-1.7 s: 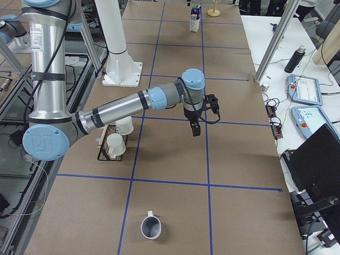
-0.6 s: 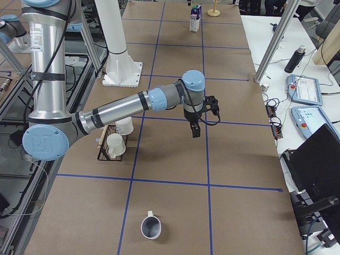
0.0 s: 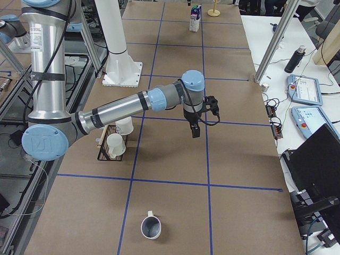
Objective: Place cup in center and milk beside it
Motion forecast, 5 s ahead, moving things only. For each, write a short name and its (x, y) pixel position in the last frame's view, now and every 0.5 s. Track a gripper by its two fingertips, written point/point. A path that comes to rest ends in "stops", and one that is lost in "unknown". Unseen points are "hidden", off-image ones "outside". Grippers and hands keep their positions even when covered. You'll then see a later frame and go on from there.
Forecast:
white cup with grey interior: (151, 227) (151, 227) (151, 227) (151, 227) (151, 227) (151, 227) hidden hidden hidden hidden (155, 219)
robot's right gripper: (190, 122)/(195, 137) (190, 122)/(195, 137) (190, 121)/(195, 136) (191, 122)/(196, 137) (184, 132)/(188, 148) (171, 168)/(175, 187) (154, 202)/(158, 224) (150, 218)/(154, 241) (150, 225)/(154, 248) (149, 228)/(153, 251) (150, 233)/(152, 247)

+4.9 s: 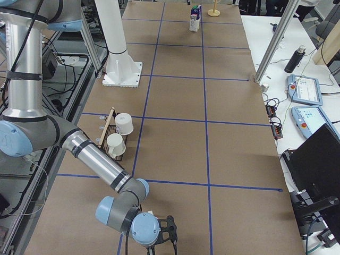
white cup with grey interior: (151, 227) (167, 200) (183, 173) (195, 138) (200, 93) (203, 77) (205, 72) stops
robot's right gripper: (149, 229)/(152, 250) (157, 238)/(157, 239) (182, 207)/(182, 208) (205, 131)/(205, 132) (207, 87)/(207, 87) (209, 77)/(209, 78) (208, 73)/(209, 73) (207, 73)/(208, 73) (207, 72)/(209, 73) (211, 61)/(218, 68) (209, 68)/(214, 79)

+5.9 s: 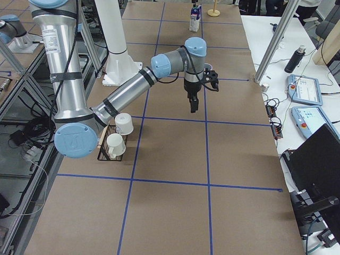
blue and white milk carton: (195, 19) (195, 19) (195, 19) (195, 19) (195, 19) (195, 19) (196, 19) (197, 20) (204, 31) (212, 43) (216, 53)
robot's left gripper: (196, 4)/(194, 9) (199, 6)/(197, 10) (199, 6)/(196, 11) (198, 7)/(196, 12) (198, 8)/(196, 13) (197, 11)/(195, 15) (196, 13)/(194, 17) (198, 14)/(197, 17) (206, 13)/(206, 15) (212, 36)/(213, 40) (218, 47)/(219, 50)

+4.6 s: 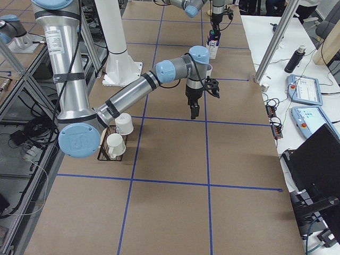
blue and white milk carton: (213, 45) (217, 54) (216, 61) stops
robot's left gripper: (214, 38)/(215, 42) (218, 48)/(219, 51) (217, 50)/(218, 55) (217, 38)/(220, 43) (202, 13)/(202, 18) (195, 2)/(194, 7) stops
robot's right gripper: (190, 105)/(193, 118) (190, 106)/(193, 118) (190, 106)/(193, 119) (190, 107)/(193, 119) (191, 108)/(194, 121) (191, 116)/(193, 130) (187, 125)/(189, 141) (187, 125)/(190, 140) (192, 126)/(195, 142) (197, 124)/(201, 139) (198, 122)/(202, 137)

